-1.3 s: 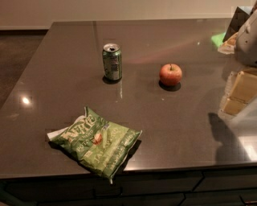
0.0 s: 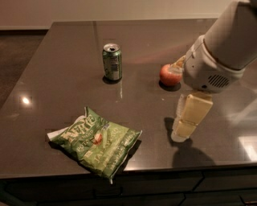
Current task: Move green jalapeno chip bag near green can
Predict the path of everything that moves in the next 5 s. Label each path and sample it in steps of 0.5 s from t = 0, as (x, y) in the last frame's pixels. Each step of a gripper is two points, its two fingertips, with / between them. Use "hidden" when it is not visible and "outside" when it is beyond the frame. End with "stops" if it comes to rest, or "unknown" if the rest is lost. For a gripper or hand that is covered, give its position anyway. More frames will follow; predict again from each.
green jalapeno chip bag: (96, 143) (96, 143) (96, 143) (96, 143) (97, 143) (97, 139) (99, 136) (105, 111) (110, 93) (113, 89) (114, 90)
robot gripper: (177, 140)/(170, 70) (158, 154)/(152, 84) (139, 169)/(135, 98) (123, 182)/(121, 111) (118, 184)/(115, 116) (116, 165)/(116, 135) (118, 147)/(118, 140) (119, 116)/(119, 110) (121, 95)/(121, 90) (123, 91)/(123, 86) (124, 91)/(124, 86)

